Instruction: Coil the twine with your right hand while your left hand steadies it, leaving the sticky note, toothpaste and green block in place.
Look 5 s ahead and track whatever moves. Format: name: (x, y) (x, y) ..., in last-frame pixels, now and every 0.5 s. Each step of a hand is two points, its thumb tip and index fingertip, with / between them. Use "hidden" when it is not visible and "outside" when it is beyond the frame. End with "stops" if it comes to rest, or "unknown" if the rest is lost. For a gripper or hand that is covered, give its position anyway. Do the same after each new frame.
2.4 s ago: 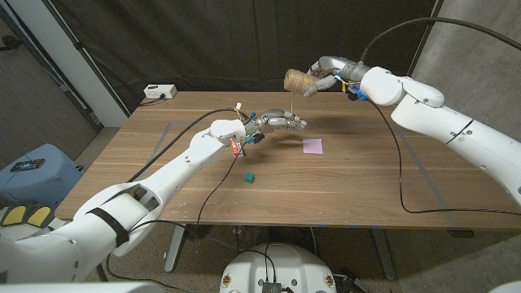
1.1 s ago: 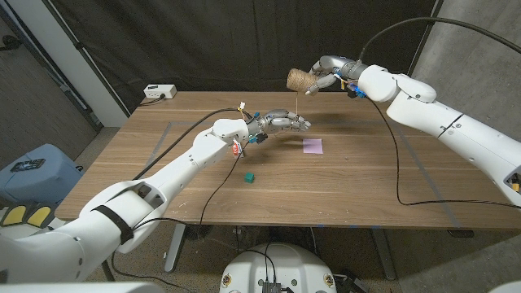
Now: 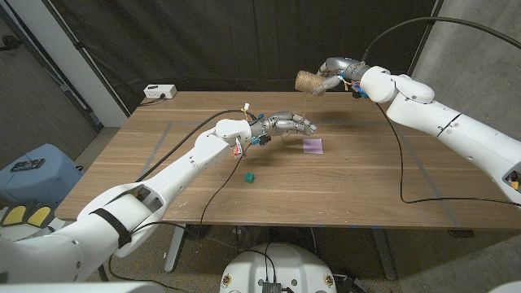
spool of brown twine: (310, 83) (316, 83) (320, 85) (322, 89) (323, 94) (324, 98) (325, 102) (329, 105) (332, 109) (334, 113) (331, 118)
left robot hand: (308, 129)/(313, 128) (309, 128)/(315, 127) (310, 127)/(316, 125) (311, 125)/(318, 123) (313, 122)/(319, 121) (315, 120)/(321, 119) (316, 118)/(322, 117) (315, 116)/(322, 114) (315, 113)/(322, 111) (316, 109)/(322, 108) (317, 106)/(324, 105)
right robot hand: (313, 93)/(317, 77) (319, 93)/(323, 77) (323, 95)/(327, 78) (325, 98)/(328, 82) (327, 103)/(329, 87) (328, 106)/(330, 90) (330, 109)/(332, 93) (333, 113)/(336, 97) (336, 118)/(340, 101) (337, 123)/(342, 105) (336, 128)/(339, 110)

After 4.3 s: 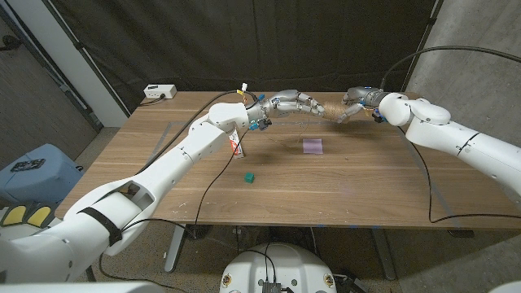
spool of brown twine: (335, 112) (332, 116) (328, 121) (324, 125) (323, 128) (322, 129) (320, 130) (315, 134) (311, 137) (309, 138) (305, 139)
left robot hand: (315, 111)/(322, 109) (317, 108)/(323, 106) (318, 105)/(324, 103) (317, 102)/(323, 100) (315, 99)/(321, 97) (314, 97)/(320, 95) (313, 92)/(320, 91) (313, 89)/(320, 88) (312, 89)/(319, 88) (310, 90)/(316, 88) (308, 88)/(314, 87)
right robot hand: (338, 121)/(343, 103) (336, 126)/(340, 108) (333, 131)/(336, 113) (329, 136)/(332, 117) (328, 138)/(331, 119) (327, 139)/(330, 120) (325, 141)/(327, 122) (321, 144)/(322, 124) (317, 147)/(317, 126) (315, 149)/(314, 127) (312, 149)/(310, 127)

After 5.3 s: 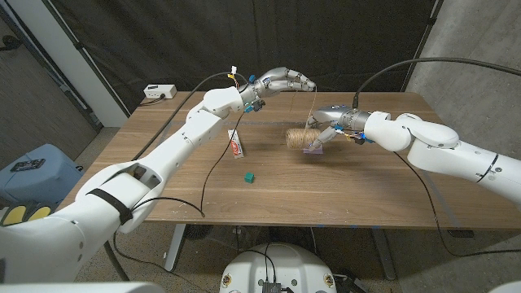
spool of brown twine: (303, 139) (301, 138) (300, 138) (300, 138) (299, 139) (298, 140) (298, 140) (297, 138) (298, 135) (299, 132) (302, 129)
left robot hand: (307, 87)/(313, 85) (307, 87)/(313, 85) (305, 87)/(312, 85) (303, 87)/(309, 85) (300, 87)/(307, 85) (299, 87)/(305, 85) (297, 87)/(304, 86) (296, 87)/(303, 86) stops
right robot hand: (309, 150)/(308, 128) (307, 149)/(305, 127) (307, 149)/(304, 127) (306, 149)/(304, 127) (306, 151)/(303, 128) (305, 152)/(301, 129) (304, 152)/(300, 128) (305, 150)/(301, 126) (306, 147)/(302, 122) (307, 145)/(303, 119) (310, 141)/(306, 116)

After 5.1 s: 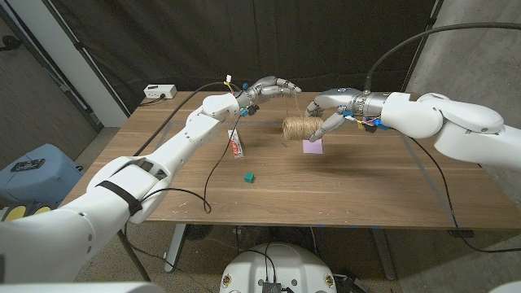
spool of brown twine: (302, 128) (303, 125) (304, 121) (304, 117) (303, 114) (301, 109) (299, 105) (298, 100) (300, 95) (300, 91) (299, 87)
left robot hand: (293, 90)/(300, 90) (291, 94)/(298, 94) (288, 101)/(294, 100) (285, 105)/(291, 105) (283, 109)/(290, 109) (284, 114)/(290, 114) (286, 119)/(292, 118) (288, 123)/(294, 122) (289, 126)/(295, 126) (290, 129)/(296, 129) (291, 132)/(297, 131)
right robot hand: (310, 141)/(306, 116) (311, 137)/(307, 112) (311, 133)/(307, 109) (310, 130)/(307, 105) (310, 127)/(306, 102) (307, 123)/(304, 98) (305, 118)/(302, 94) (305, 113)/(302, 90) (306, 109)/(304, 85) (306, 105)/(304, 82) (305, 102)/(303, 78)

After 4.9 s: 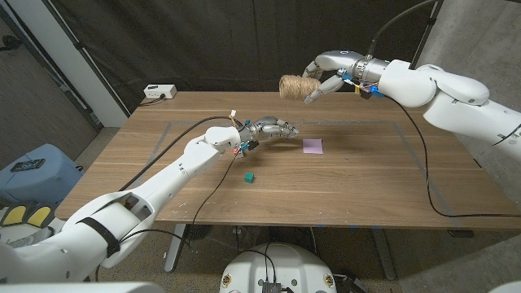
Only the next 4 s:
spool of brown twine: (300, 88) (297, 85) (293, 83) (286, 80) (279, 77) (277, 74) (278, 72) stops
left robot hand: (291, 132)/(297, 131) (292, 133)/(298, 132) (290, 134)/(296, 133) (285, 134)/(291, 134) (278, 136)/(283, 135) (278, 137)/(284, 136) (281, 137)/(287, 136) (284, 138)/(290, 137) (286, 140)/(292, 139)
right robot hand: (305, 103)/(304, 79) (303, 99)/(300, 77) (298, 97)/(297, 74) (291, 94)/(290, 72) (283, 90)/(284, 69) (281, 86)/(282, 66) (282, 84)/(282, 64) stops

